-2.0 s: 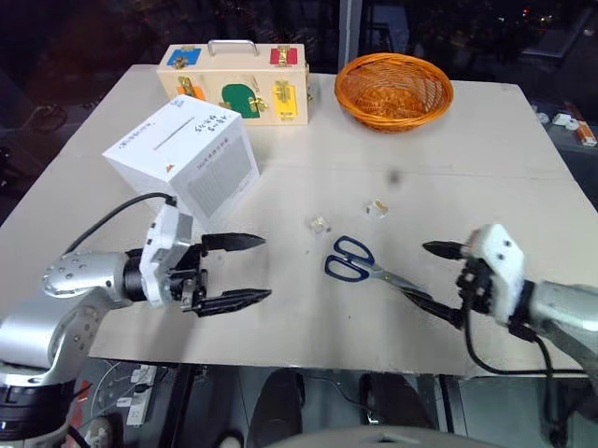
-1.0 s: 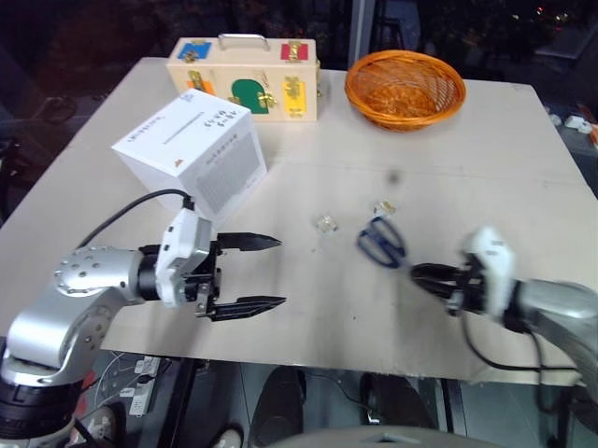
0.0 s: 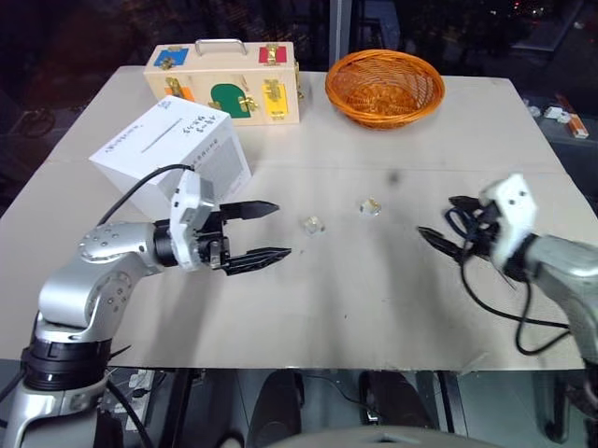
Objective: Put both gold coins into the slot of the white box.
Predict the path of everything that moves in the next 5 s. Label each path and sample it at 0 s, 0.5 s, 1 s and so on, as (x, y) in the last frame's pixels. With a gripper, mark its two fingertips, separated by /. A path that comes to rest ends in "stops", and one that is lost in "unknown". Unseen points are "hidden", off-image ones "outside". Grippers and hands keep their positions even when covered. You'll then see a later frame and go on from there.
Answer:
gold coin: (372, 203) (377, 203) (377, 203) (372, 195) (348, 172) (333, 172) (335, 171) (329, 172) (265, 150) (169, 91) (145, 99)
left gripper: (279, 207)/(292, 250) (259, 221)/(277, 263) (248, 225)/(270, 266) (261, 210)/(280, 247) (305, 171)/(315, 191) (329, 170)/(333, 180) (329, 176)/(332, 180) (320, 172)/(322, 175) (255, 149)/(257, 153) (162, 92)/(163, 95) (138, 98)/(139, 101)
right gripper: (448, 199)/(417, 228) (398, 195)/(378, 211) (378, 197)/(374, 201) (370, 190)/(368, 193) (347, 167)/(346, 171) (333, 165)/(332, 170) (336, 166)/(334, 172) (335, 172)/(324, 186) (351, 164)/(336, 196) (354, 156)/(340, 196) (349, 152)/(337, 199)

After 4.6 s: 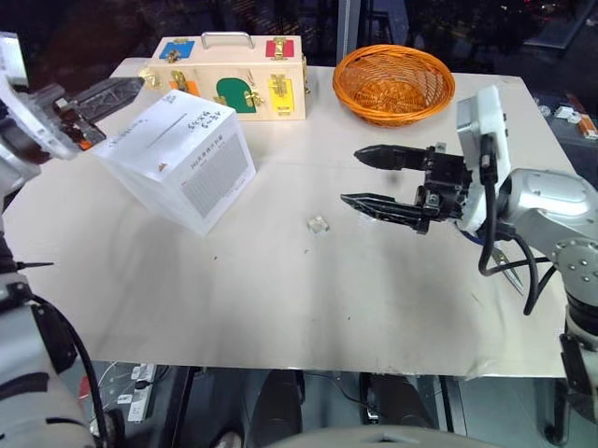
gold coin: (149, 78) (144, 104) (149, 122) hidden hidden hidden hidden hidden hidden hidden hidden
gold coin: (318, 223) (318, 223) (318, 223) (318, 223) (319, 222) (320, 222) (315, 223) (311, 223) (314, 216) (316, 180) (308, 177)
left gripper: (143, 79)/(144, 82) (136, 103)/(137, 105) (145, 121)/(146, 124) (146, 113)/(151, 118) (143, 97)/(154, 104) (141, 80)/(157, 90) (217, 193)/(231, 213) (228, 219)/(240, 245) (227, 216)/(240, 241) (265, 196)/(270, 204) (285, 180)/(289, 190)
right gripper: (353, 154)/(340, 196) (349, 151)/(336, 200) (342, 119)/(327, 173) (339, 127)/(323, 177) (339, 141)/(322, 185) (338, 155)/(321, 194) (323, 199)/(305, 224) (318, 214)/(309, 225) (315, 212)/(313, 216) (320, 177)/(319, 181) (311, 173)/(310, 176)

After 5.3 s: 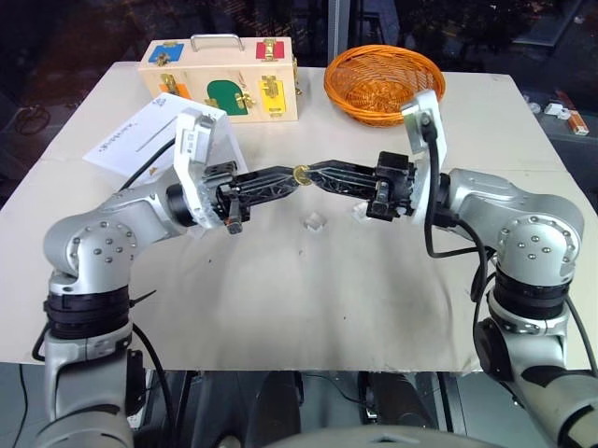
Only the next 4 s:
blue-handled scissors: hidden (478, 237) (478, 237) (481, 239) (484, 242) (487, 243) stops
gold coin: (303, 175) (305, 175) (305, 177) (229, 135) (136, 82) (145, 122) (155, 126) (158, 126) hidden
left gripper: (297, 171)/(300, 181) (298, 176)/(300, 182) (300, 173)/(302, 178) (225, 131)/(227, 135) (131, 79)/(132, 82) (143, 119)/(144, 121) (153, 122)/(154, 125) (157, 123)/(158, 126) (192, 88)/(196, 93)
right gripper: (306, 170)/(306, 174) (309, 170)/(308, 174) (308, 172)/(307, 176) (327, 148)/(315, 173) (351, 117)/(325, 169) (346, 126)/(322, 183) (345, 127)/(321, 187) (345, 127)/(321, 188) (349, 135)/(325, 195)

